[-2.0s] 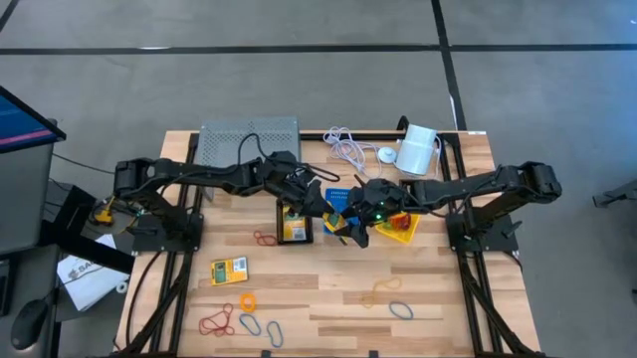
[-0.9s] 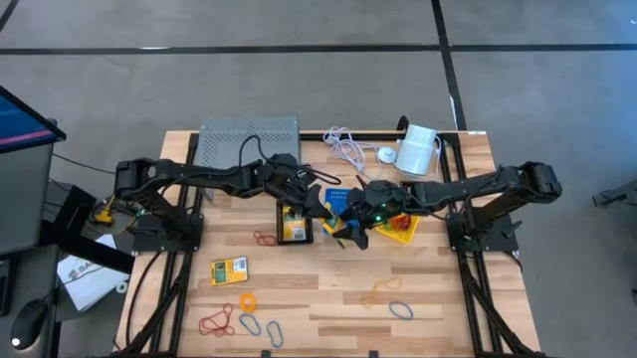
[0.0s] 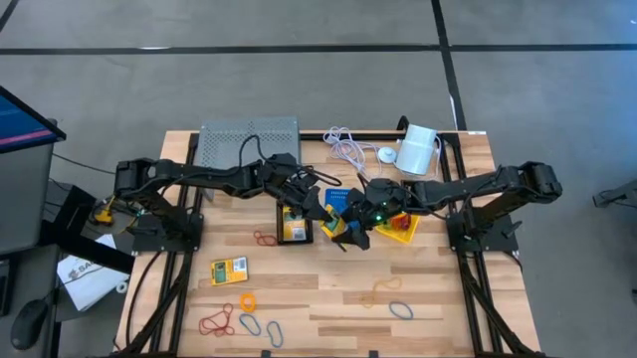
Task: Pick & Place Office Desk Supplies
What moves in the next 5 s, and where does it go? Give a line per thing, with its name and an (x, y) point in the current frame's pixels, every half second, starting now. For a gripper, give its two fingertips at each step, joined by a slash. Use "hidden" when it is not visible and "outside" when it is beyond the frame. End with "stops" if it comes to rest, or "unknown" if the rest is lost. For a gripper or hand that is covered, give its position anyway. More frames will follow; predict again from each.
yellow staple package: (334, 223) (333, 224) (314, 209) (289, 209) (287, 220) (288, 220) (290, 221) stops
robot's left gripper: (331, 221)/(332, 221) (330, 220)/(331, 220) (309, 205)/(310, 204) (286, 203)/(286, 204) (286, 220)/(287, 221) (286, 214)/(289, 217) (284, 205)/(289, 213) (289, 213)/(293, 220) (291, 213)/(295, 222) (289, 202)/(292, 212) (264, 233)/(265, 244)
robot's right gripper: (332, 241)/(334, 225) (332, 242)/(333, 226) (352, 217)/(351, 202) (362, 203)/(362, 188) (359, 216)/(359, 201) (359, 218)/(359, 202) (359, 218)/(359, 201) (359, 218)/(359, 201) (359, 218)/(359, 201) (360, 221)/(359, 204) (360, 230)/(357, 212)

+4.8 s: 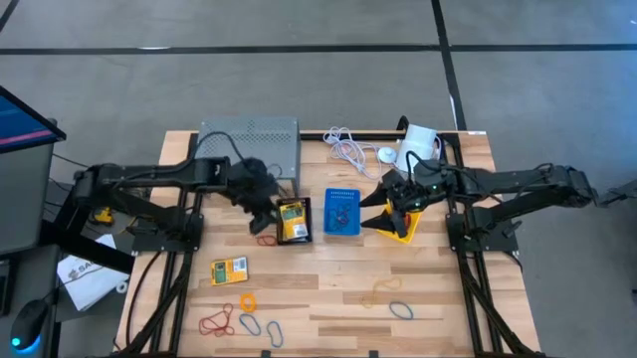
robot's left gripper: (278, 213)/(280, 224) (250, 244)/(254, 254) (247, 253)/(255, 255) (230, 252)/(235, 261) (238, 262)/(240, 269) (237, 264)/(238, 269) (236, 264)/(236, 270) (239, 268)/(236, 282) (242, 263)/(239, 280) (233, 261)/(233, 280) (233, 261)/(234, 281)
robot's right gripper: (361, 225)/(359, 207) (356, 229)/(362, 214) (380, 213)/(384, 195) (394, 208)/(396, 189) (381, 212)/(385, 193) (382, 210)/(386, 192) stops

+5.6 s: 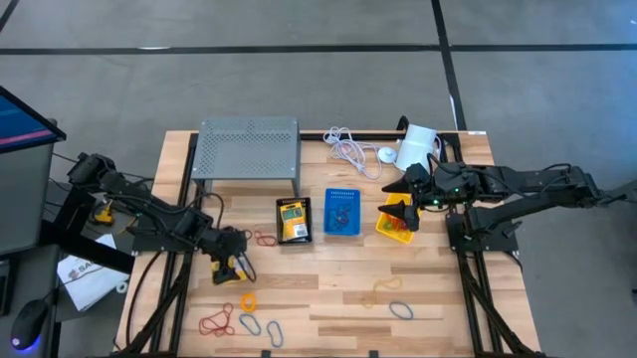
yellow staple package: (229, 270) (229, 271) (230, 272) (230, 272) (229, 272) (229, 272) (229, 273) (230, 275) (229, 279) (228, 282) (227, 286)
robot's left gripper: (239, 258)/(239, 280) (237, 259)/(239, 279) (236, 258)/(236, 279) (233, 259)/(234, 281) (236, 258)/(237, 279) (236, 259)/(238, 280) (234, 261)/(236, 281) (237, 262)/(239, 279) (238, 271)/(239, 281) (239, 270)/(240, 284) (234, 277)/(232, 296)
robot's right gripper: (378, 208)/(382, 191) (378, 207)/(382, 191) (378, 207)/(382, 191) (378, 208)/(382, 191) (376, 219)/(379, 201) stops

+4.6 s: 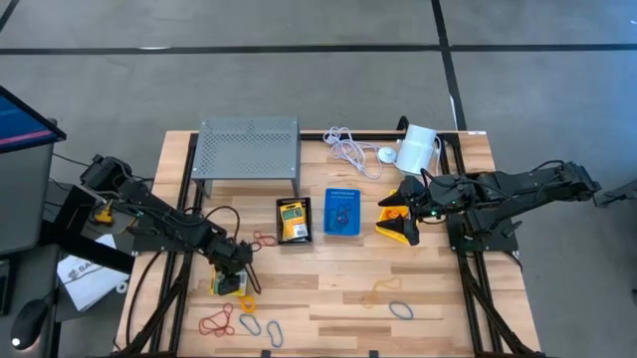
robot's left gripper: (237, 273)/(237, 288) (234, 279)/(232, 299) (236, 283)/(232, 303) (243, 284)/(241, 306) (234, 279)/(231, 306) (231, 277)/(228, 304) (234, 273)/(232, 300) (243, 277)/(238, 304) (243, 276)/(239, 303) (241, 274)/(236, 300) (242, 270)/(240, 297)
robot's right gripper: (377, 224)/(379, 205) (377, 224)/(379, 205) (377, 224)/(379, 206) (379, 233)/(379, 213) (377, 232)/(377, 213) (377, 232)/(376, 213) (378, 235)/(377, 216) (381, 242)/(378, 223) stops

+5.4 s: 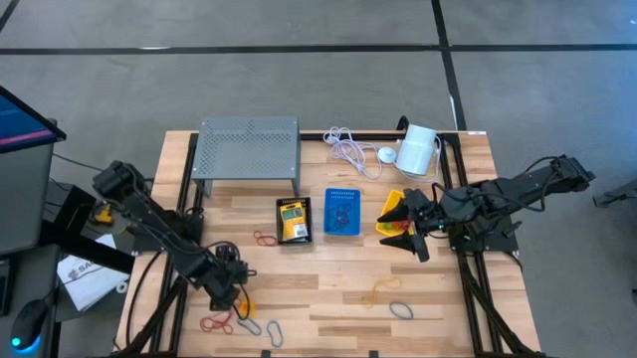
yellow staple package: (220, 283) (218, 279) (218, 277) (218, 277) (218, 277) (219, 277) (223, 277) (232, 274) (248, 255) (265, 236) (280, 223)
robot's left gripper: (236, 269)/(234, 295) (228, 261)/(229, 287) (229, 259)/(231, 284) (225, 261)/(228, 285) (226, 261)/(229, 283) (227, 262)/(230, 283) (232, 264)/(237, 284) (238, 262)/(243, 281) (250, 257)/(257, 274) (265, 233)/(272, 247) (286, 209)/(294, 221)
robot's right gripper: (380, 242)/(378, 222) (380, 242)/(378, 222) (374, 246)/(373, 226) (374, 245)/(373, 224) (375, 245)/(374, 224) (369, 233)/(372, 216) (372, 226)/(376, 210) stops

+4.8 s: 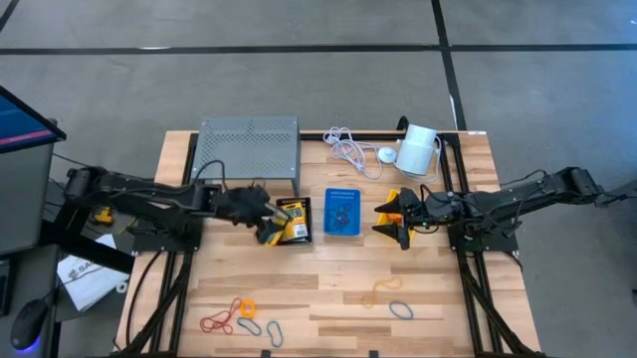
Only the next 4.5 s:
yellow staple package: (275, 225) (288, 221) (292, 219) stops
robot's left gripper: (277, 215)/(285, 228) (293, 210)/(302, 222) (292, 203)/(303, 217) (291, 204)/(303, 217) (291, 204)/(303, 216) (292, 205)/(305, 218) (293, 203)/(308, 218) (297, 195)/(305, 214) (304, 237)/(296, 263) (303, 217)/(300, 242)
robot's right gripper: (372, 227)/(374, 211) (372, 229)/(374, 213) (374, 237)/(375, 220) (374, 238)/(375, 221) (375, 239)/(375, 222) (375, 240)/(375, 223) (375, 240)/(375, 223) (385, 234)/(383, 217) (400, 249)/(396, 230) (391, 267)/(392, 248)

